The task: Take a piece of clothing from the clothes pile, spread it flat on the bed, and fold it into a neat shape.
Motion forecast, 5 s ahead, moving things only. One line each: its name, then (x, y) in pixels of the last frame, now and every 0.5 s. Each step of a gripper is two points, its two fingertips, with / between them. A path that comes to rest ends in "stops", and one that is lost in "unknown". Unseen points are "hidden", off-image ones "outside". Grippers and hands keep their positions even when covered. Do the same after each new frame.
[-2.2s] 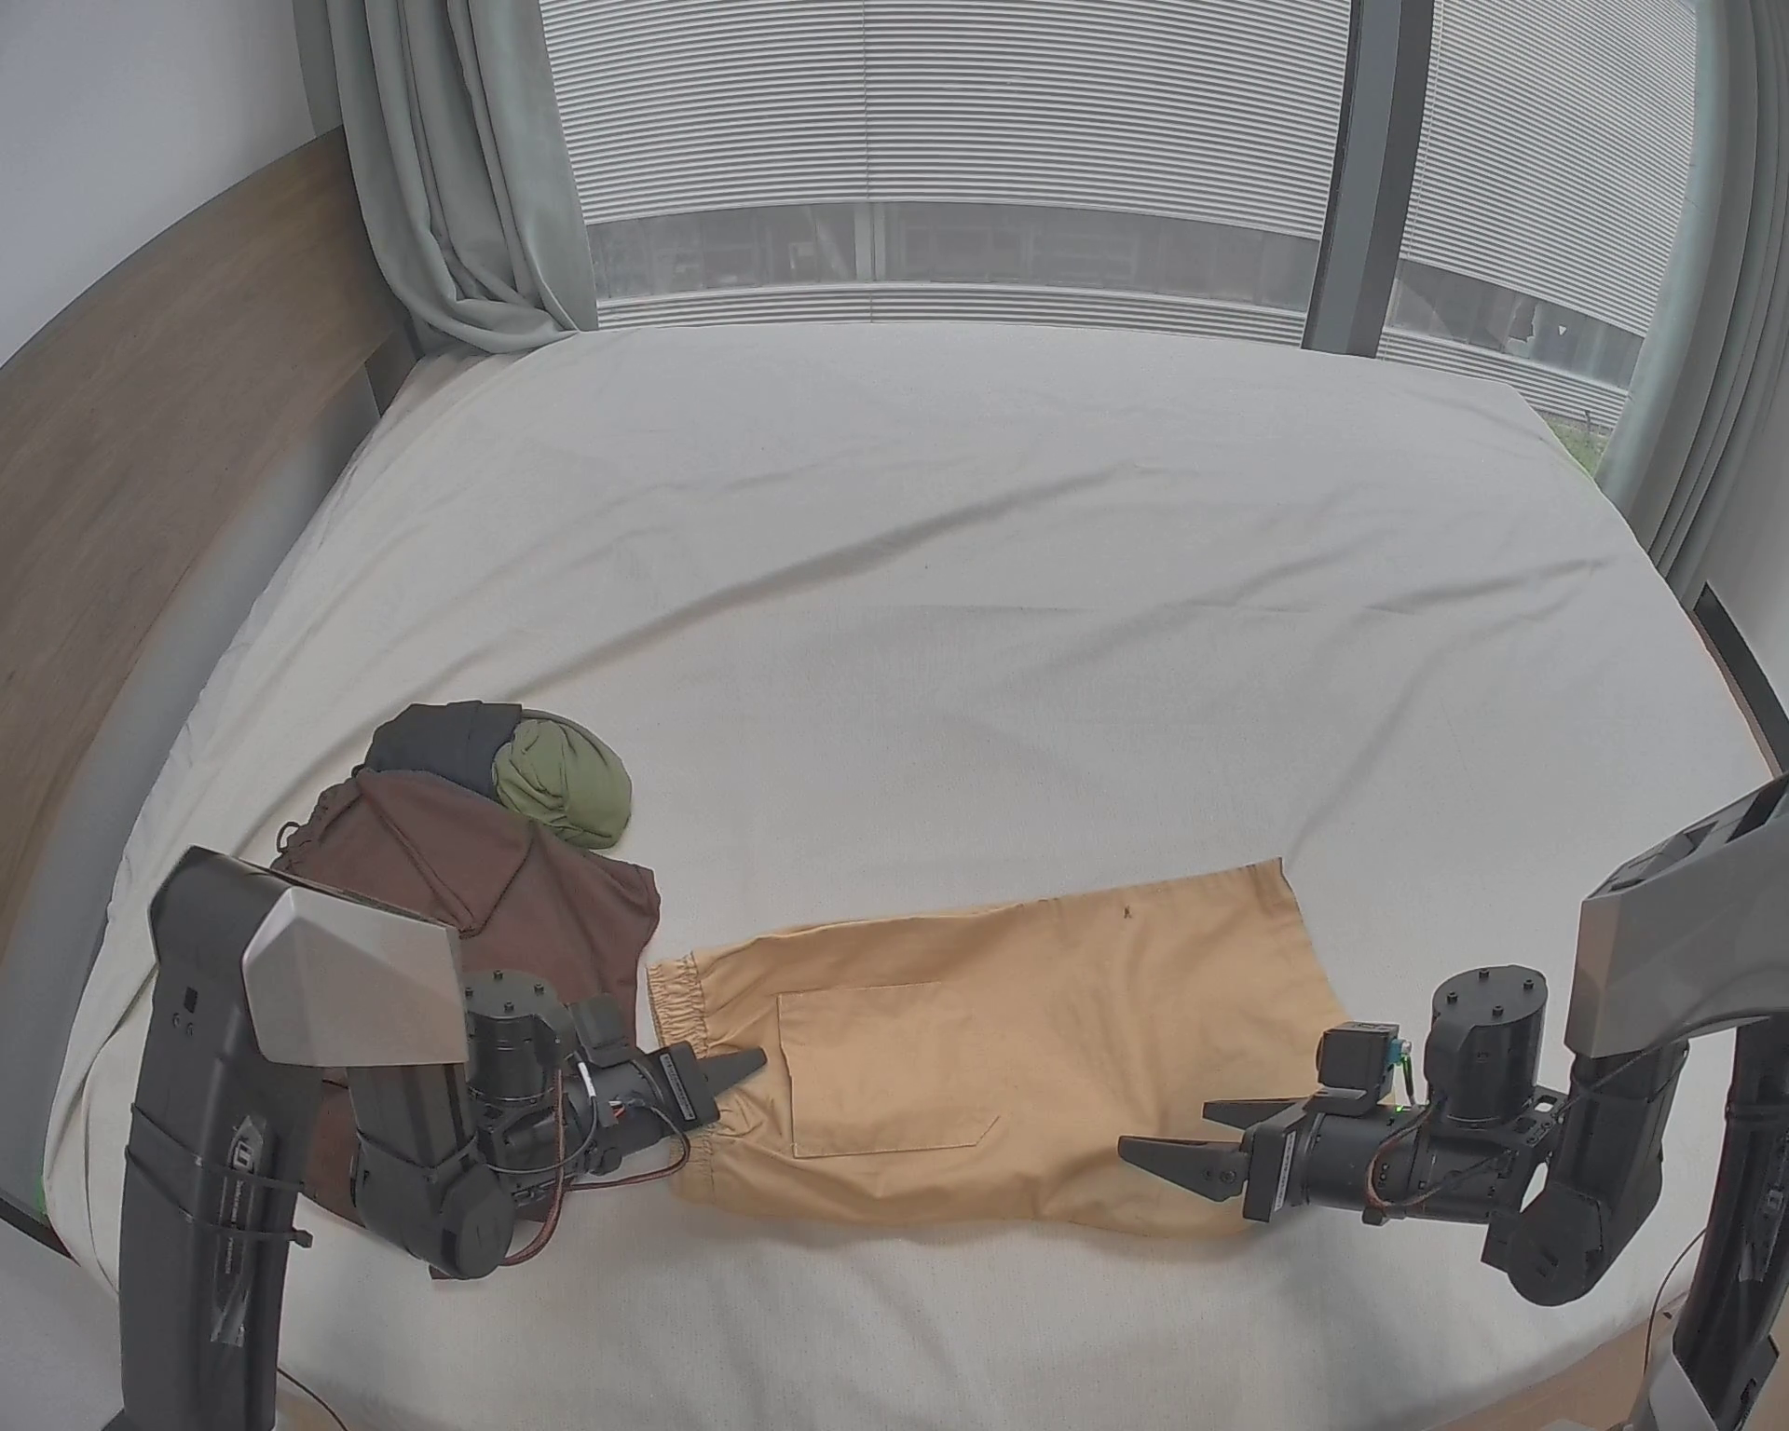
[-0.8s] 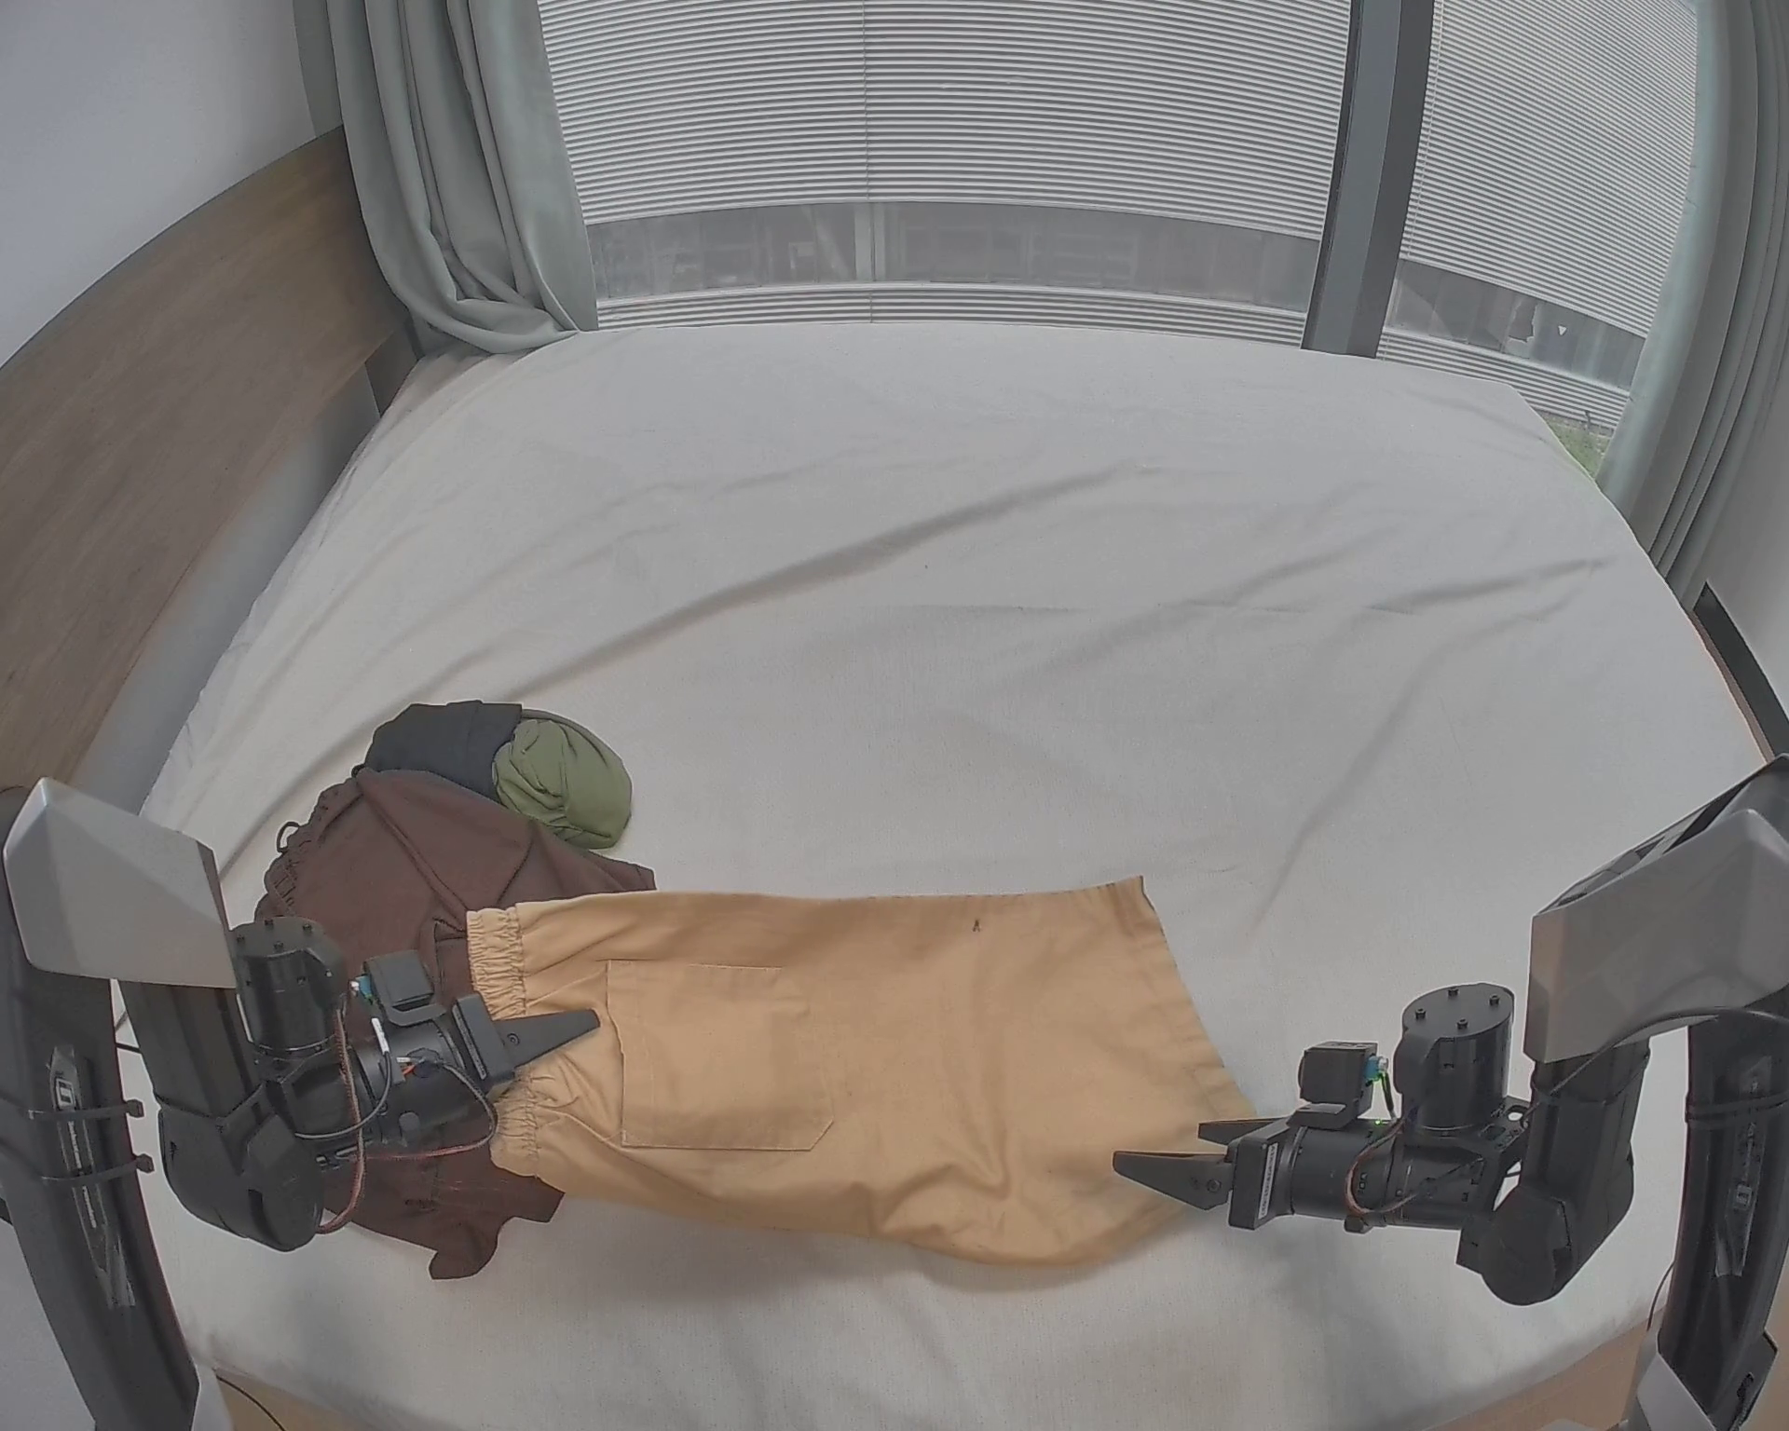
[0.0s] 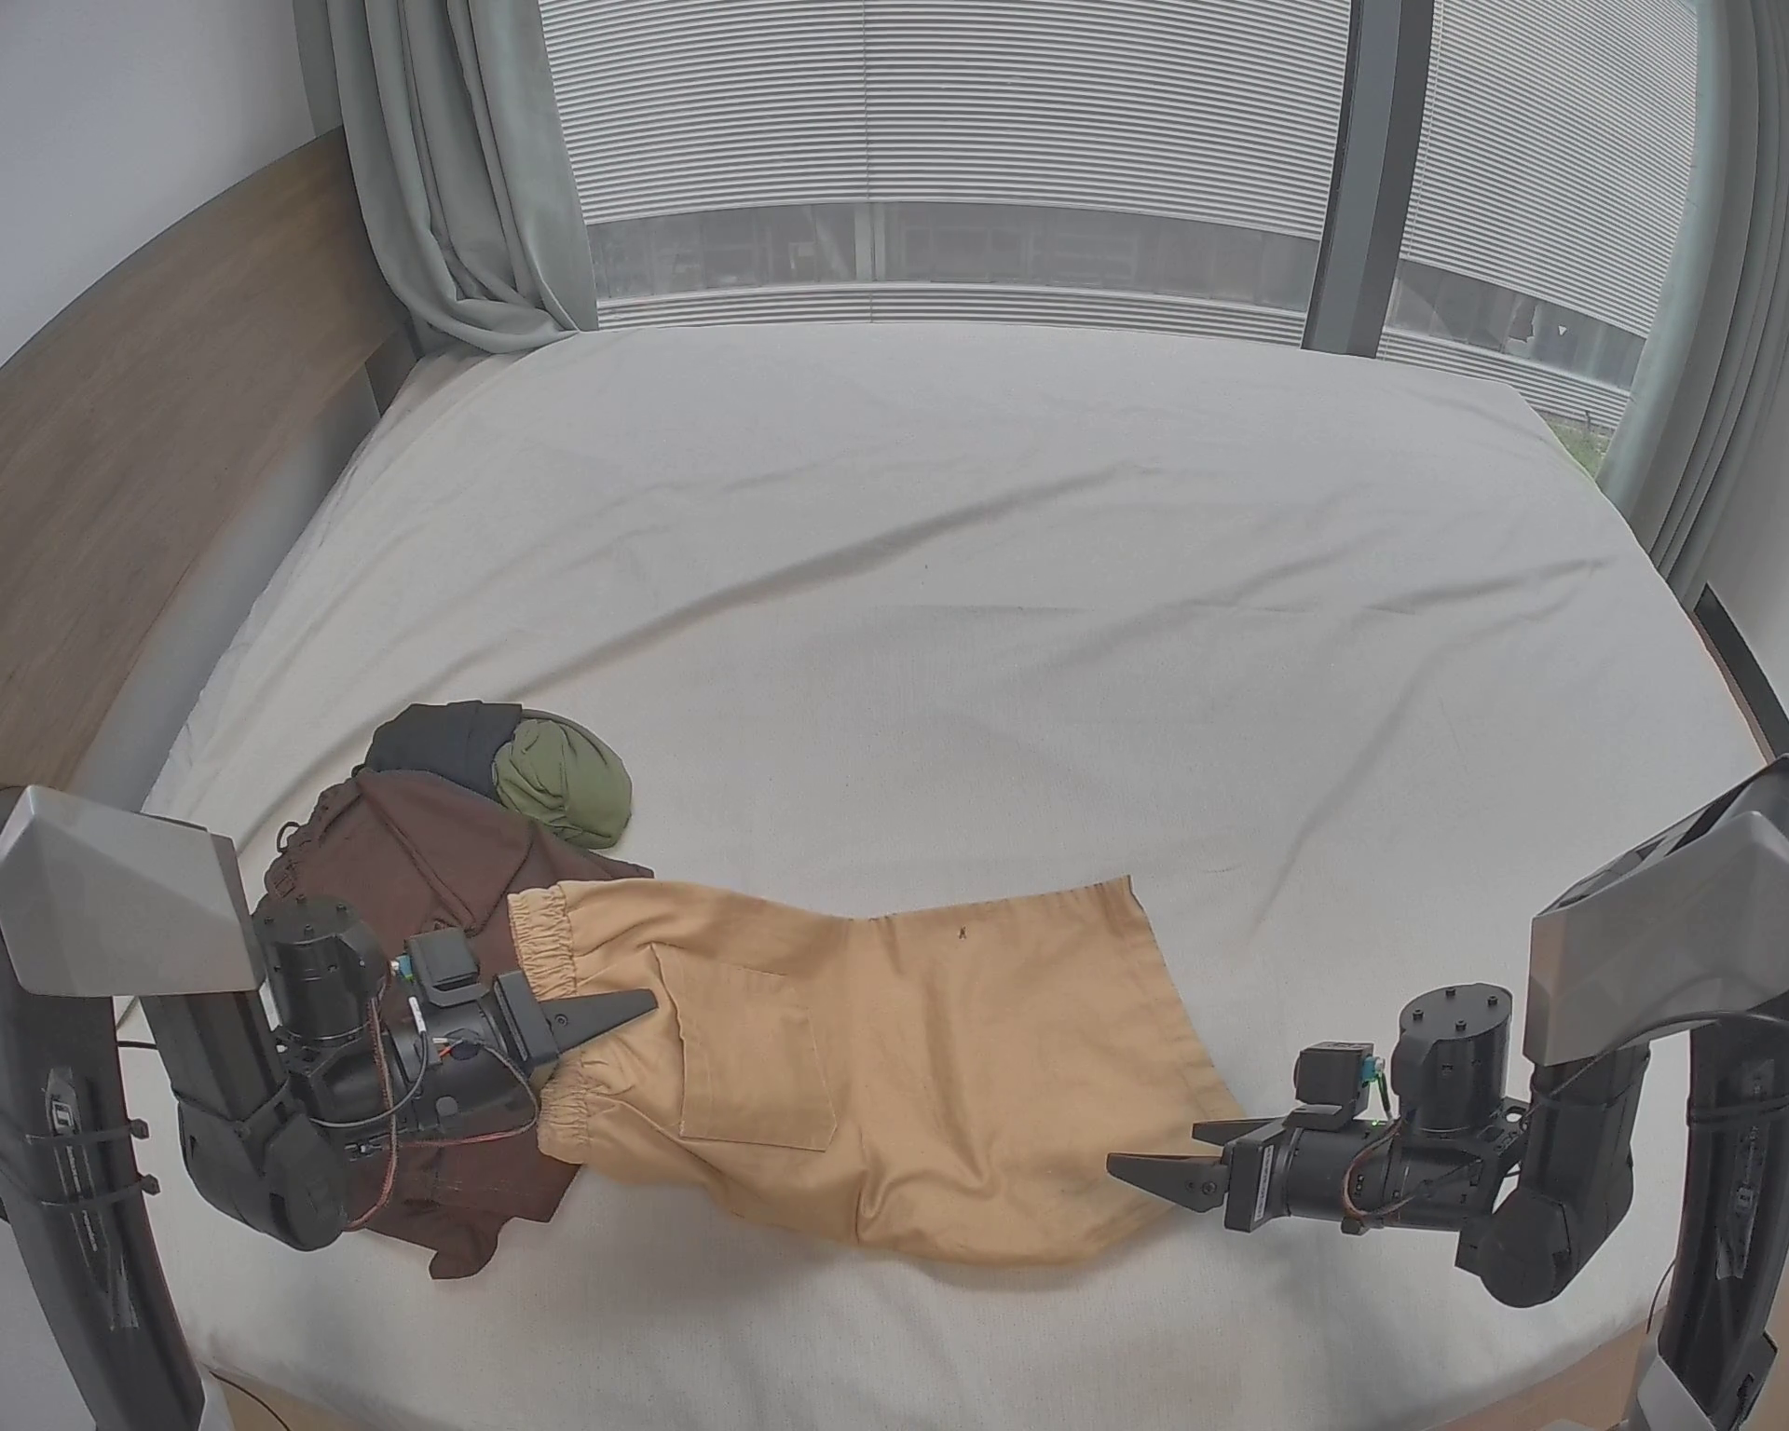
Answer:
tan shorts: (886, 1065) (920, 1057) (954, 1051) (991, 1058) (1025, 1065) (1032, 1071) stops
robot's left gripper: (642, 1006)/(648, 999) (755, 975)/(762, 968) (832, 965)/(840, 958) (911, 971)/(921, 964) (987, 980)/(998, 973) (1056, 979)/(1068, 972) (1039, 1001)/(1109, 961) (991, 1007)/(1079, 954) (865, 989)/(952, 944) (650, 924)/(695, 871) (483, 888)/(500, 854)
robot's right gripper: (1115, 1153)/(1199, 1123) (1115, 1148)/(1200, 1117) (1121, 1119)/(1204, 1092) (1135, 1035)/(1216, 1022) (1157, 969)/(1235, 968) (1180, 932)/(1256, 936) (1183, 926)/(1259, 931) (1177, 937)/(1253, 941) (1166, 956)/(1243, 957) (1154, 970)/(1233, 969) (1138, 993)/(1220, 989)

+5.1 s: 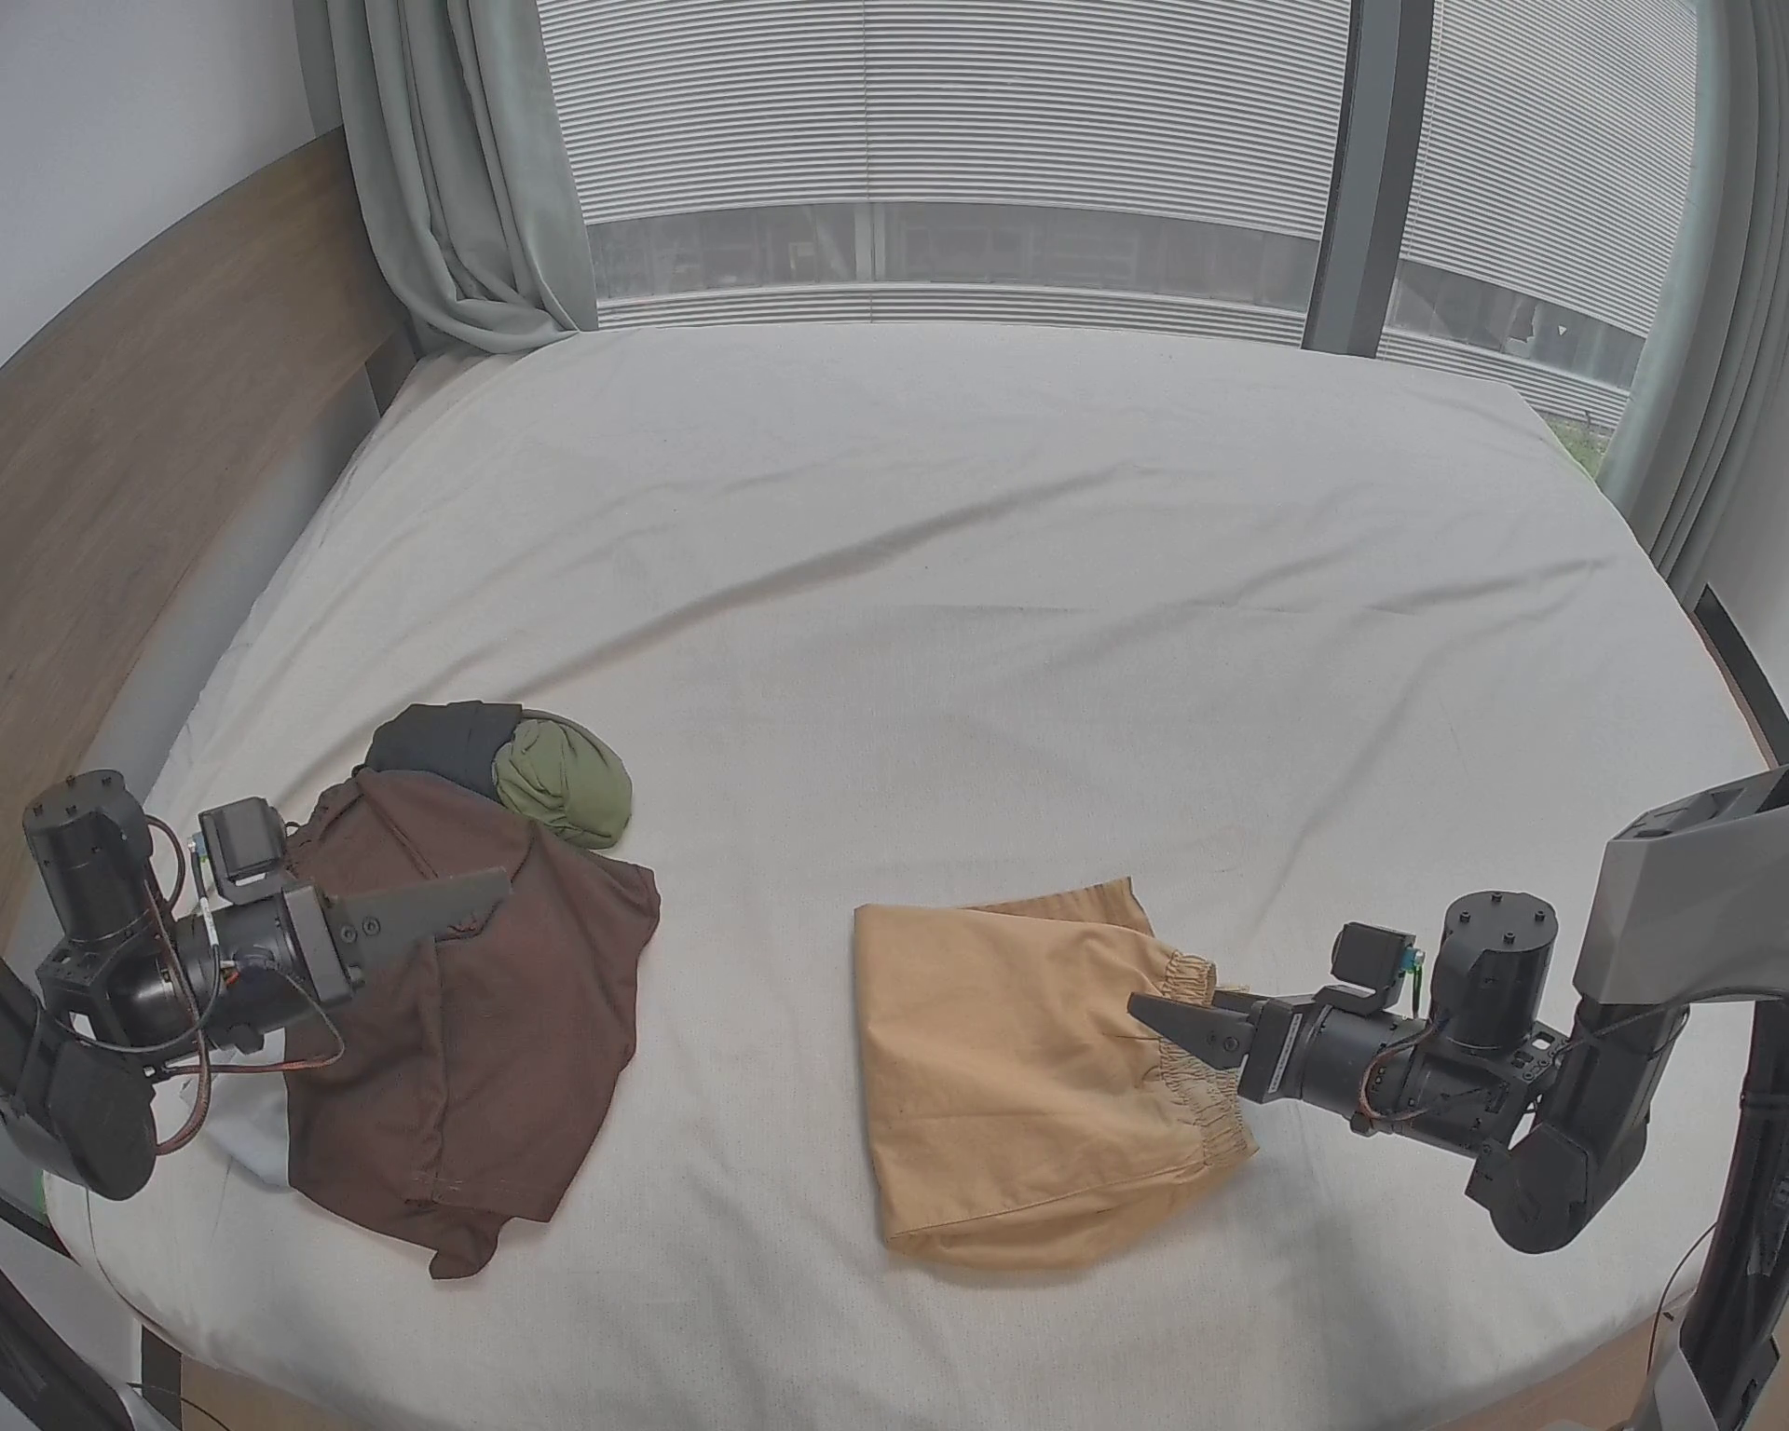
tan shorts: (1043, 1079) (1043, 1079) (1043, 1079) (1043, 1079) (1043, 1079) (1041, 1077) (1032, 1064) (1018, 1044) (1008, 986) (973, 894) (944, 788)
robot's left gripper: (471, 890)/(498, 882) (468, 957)/(529, 1053) (483, 1002)/(543, 1099) (493, 1023)/(552, 1118) (492, 1023)/(550, 1118) (493, 1024)/(550, 1120) (491, 1017)/(547, 1117) (491, 1018)/(548, 1120) stops
robot's right gripper: (1138, 994)/(1220, 991) (1150, 1038)/(1234, 1030) (1167, 1116)/(1253, 1106) (1146, 1141)/(1231, 1133) (1109, 1133)/(1192, 1134) (1144, 1130)/(1158, 1130) (1121, 1115)/(1139, 1114) (1088, 1051)/(1105, 1049) (1062, 941)/(1077, 939) (1031, 839)/(1046, 840) (999, 698)/(1015, 704)

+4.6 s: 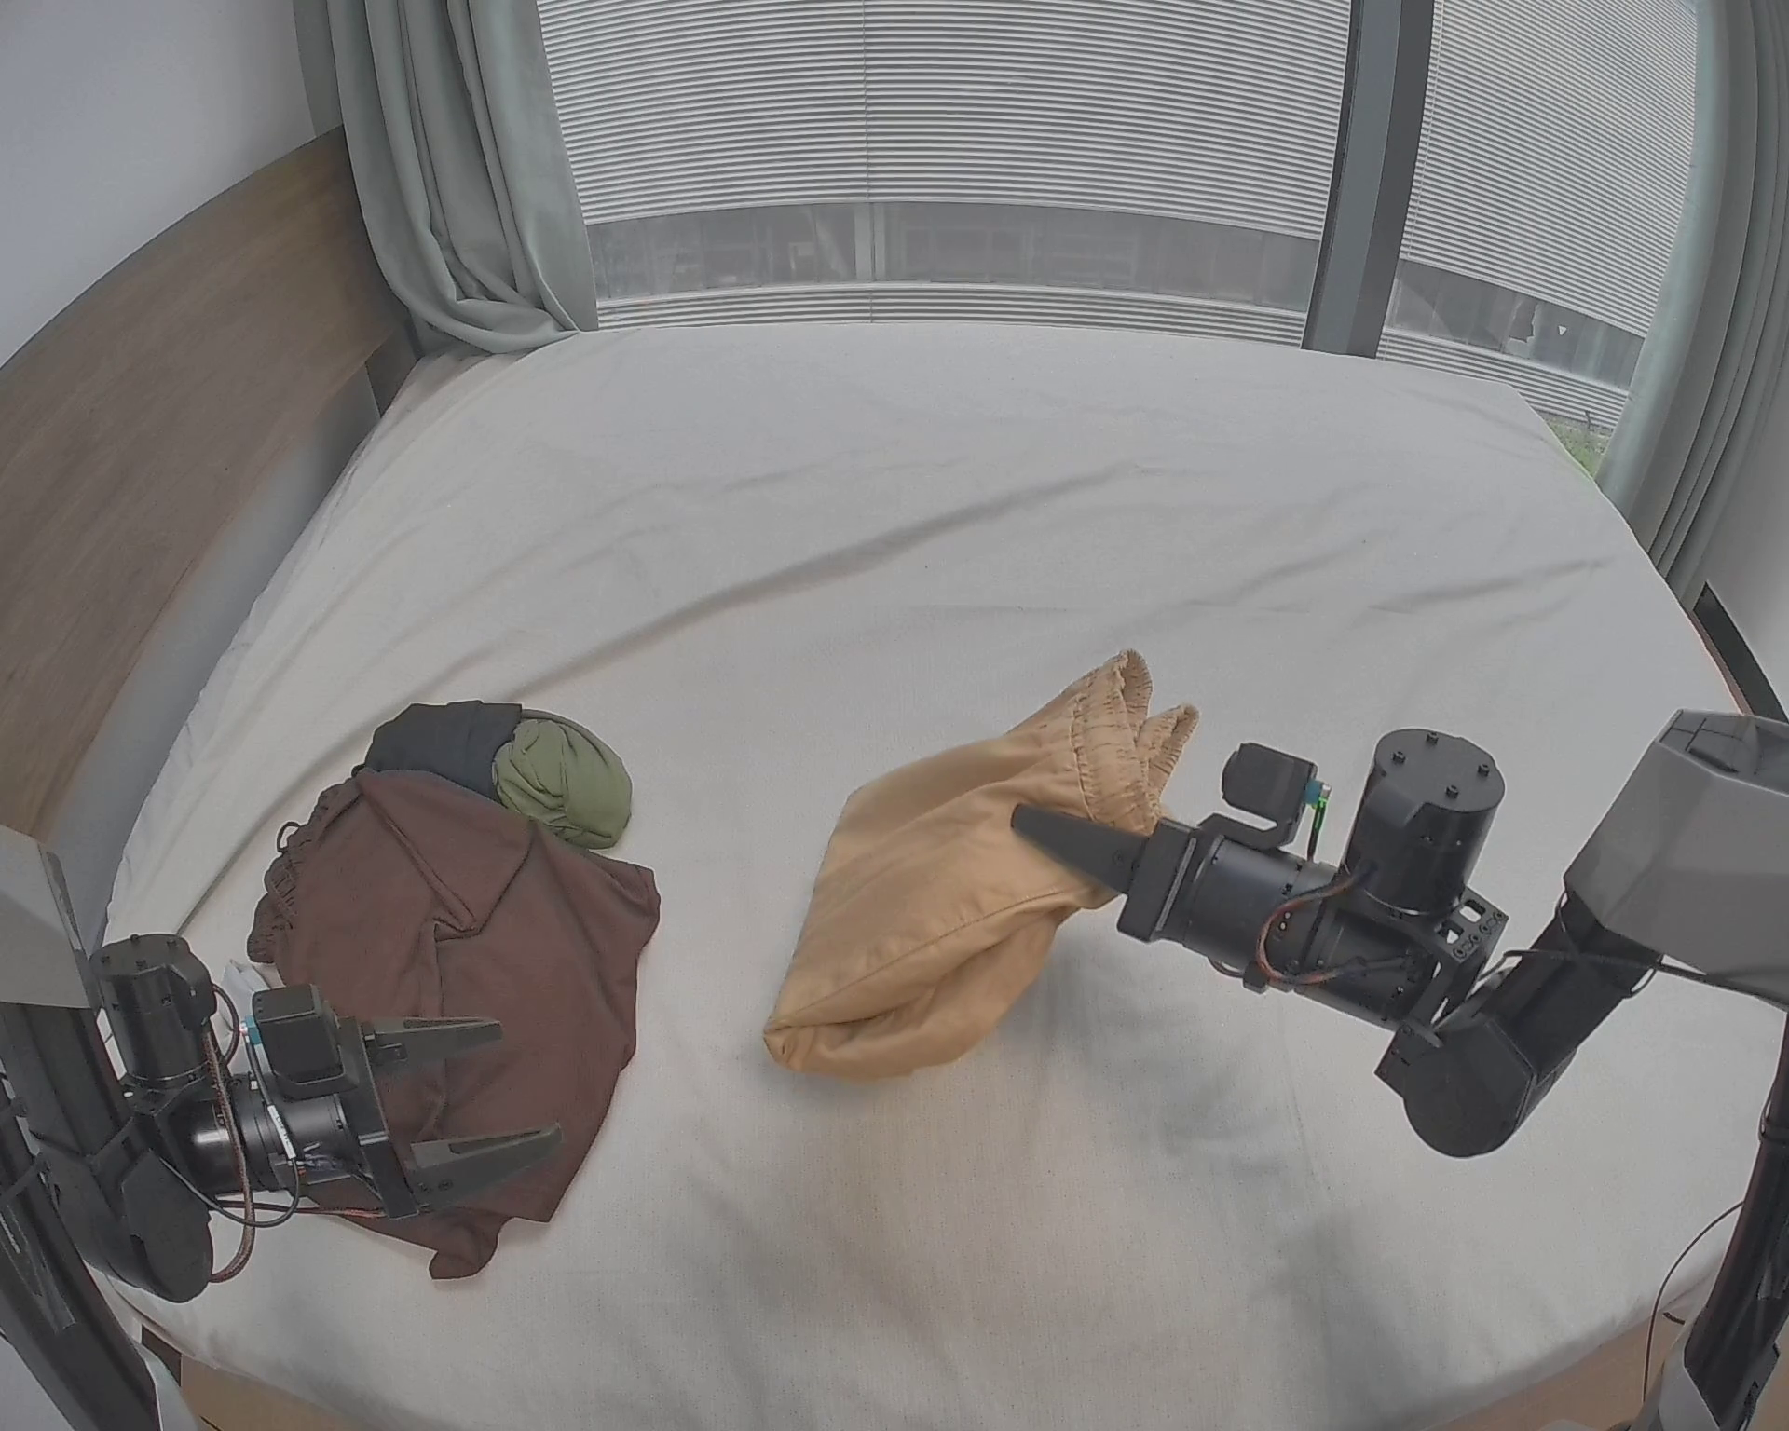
tan shorts: (964, 875) (939, 766) (942, 805) (934, 783) (908, 691) (904, 735) (932, 801) (951, 810) stops
robot's right gripper: (1024, 810)/(1039, 812) (993, 689)/(1009, 696) (992, 732)/(1008, 737) (990, 706)/(1005, 713) (964, 604)/(980, 612) (948, 691)/(963, 697) (1021, 829)/(1036, 835) (1018, 816)/(1069, 836) (1073, 741)/(1148, 775) (1018, 702)/(1099, 734) (1001, 784)/(1082, 808)

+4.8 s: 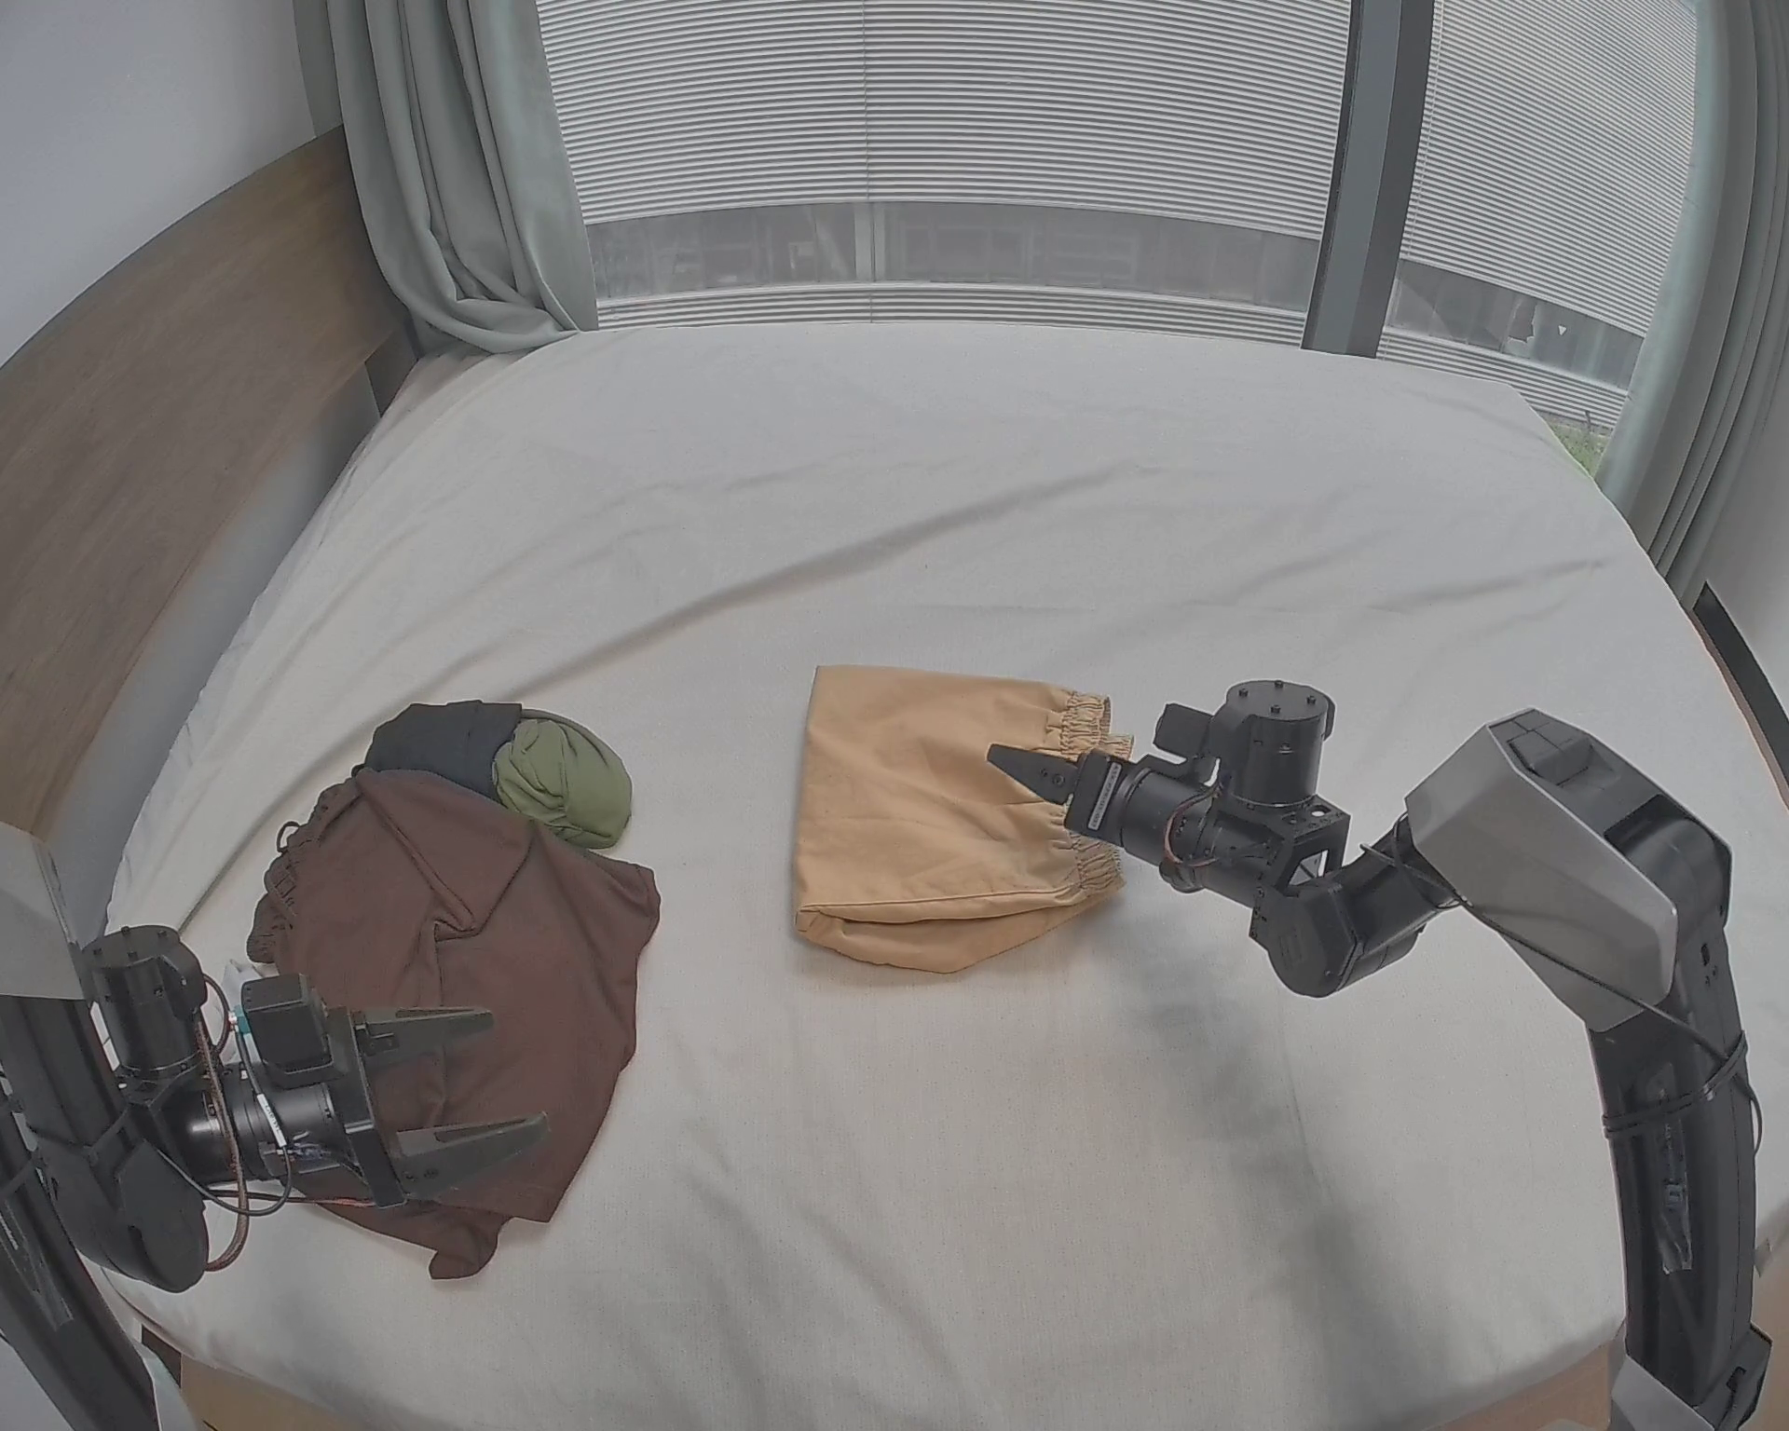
robot's left gripper: (487, 1015)/(537, 1117) (490, 1018)/(536, 1121) (494, 981)/(517, 1075) (539, 1046)/(542, 1202) (461, 1175)/(444, 1410) (378, 1343)/outside (268, 1371)/outside (151, 1220)/(274, 1348) (81, 1196)/(208, 1271) stops
robot's right gripper: (998, 746)/(1079, 773) (1004, 800)/(1085, 825) (1086, 769)/(1177, 784) (1333, 814)/(1428, 803) (1548, 804)/(1629, 785) (1703, 934)/(1762, 885) (1679, 1182)/(1765, 1112) (1728, 1151)/outside (1726, 1154)/outside (1721, 1160)/outside (1716, 1167)/outside

